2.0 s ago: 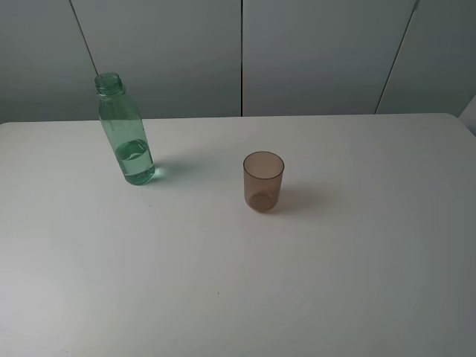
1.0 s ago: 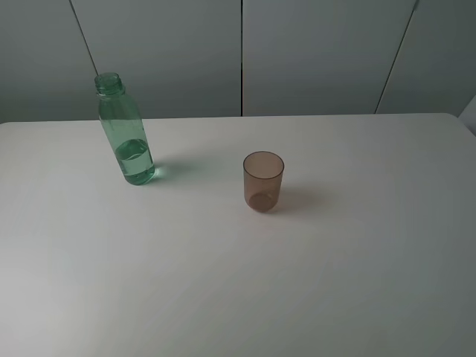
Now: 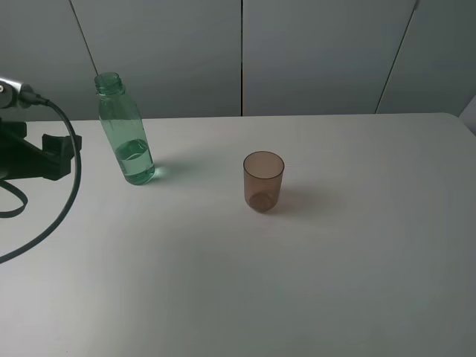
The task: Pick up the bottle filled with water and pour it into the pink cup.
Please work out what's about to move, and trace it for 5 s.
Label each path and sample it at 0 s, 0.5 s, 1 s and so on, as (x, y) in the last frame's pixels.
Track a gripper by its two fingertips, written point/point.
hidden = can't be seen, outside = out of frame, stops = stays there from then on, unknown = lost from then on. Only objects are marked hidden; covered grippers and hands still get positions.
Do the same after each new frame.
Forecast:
green transparent bottle: (125, 131) (125, 131) (125, 131) (125, 131) (125, 131) (125, 131) (125, 131) (127, 129) (133, 115) (150, 75) (190, 40)
black robot gripper: (79, 142)/(25, 129) (97, 158)/(48, 143) (116, 168)/(71, 150) (129, 157)/(86, 141) (142, 147)/(100, 132) (144, 146)/(102, 131) (149, 137)/(108, 123) (155, 144)/(118, 128) (160, 132)/(123, 116) (174, 96)/(137, 77) (209, 65)/(175, 35)

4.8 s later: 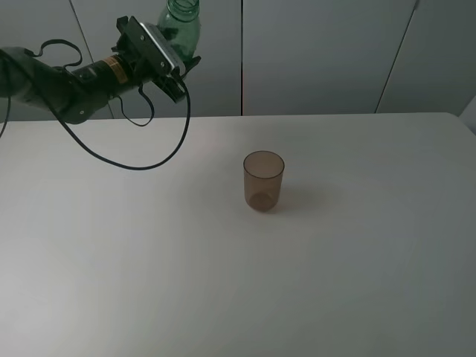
green transparent bottle: (178, 32) (208, 53) (227, 78) (242, 100) (244, 112) (245, 116) (246, 114) (246, 112) (248, 106) (247, 105) (250, 103)
black robot gripper: (199, 59)/(165, 33) (224, 75)/(190, 40) (233, 99)/(222, 61) (238, 118)/(246, 79) (233, 125)/(251, 88) (231, 123)/(254, 92) (231, 118)/(257, 91) (231, 113)/(260, 89) (233, 106)/(262, 83) (232, 103)/(262, 81) (235, 98)/(265, 79)

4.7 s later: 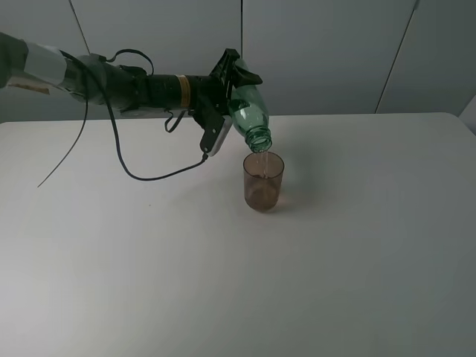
green transparent bottle: (247, 106) (251, 101) (256, 97) (254, 94) (256, 93) (259, 89) (254, 82) (240, 67) (181, 69) (128, 93) (116, 113)
black robot gripper: (232, 103)/(262, 81) (236, 95)/(267, 77) (241, 87)/(273, 73) (240, 83)/(274, 73) (242, 80)/(278, 74) (245, 74)/(282, 70) (244, 78)/(267, 68) (241, 88)/(227, 62) (200, 91)/(166, 74) (156, 111)/(115, 101) (144, 131)/(103, 121)

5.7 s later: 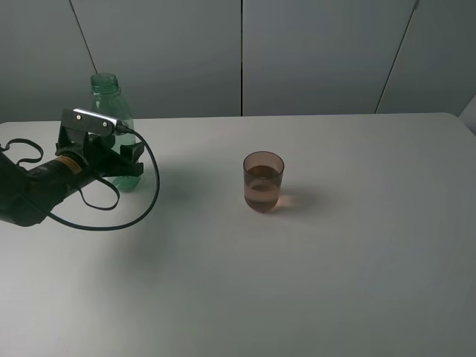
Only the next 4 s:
black robot gripper: (142, 148)/(103, 138) (141, 153)/(99, 142) (140, 157)/(96, 145) (137, 165)/(91, 148) (122, 164)/(85, 146) (74, 147)/(52, 132) outside outside outside

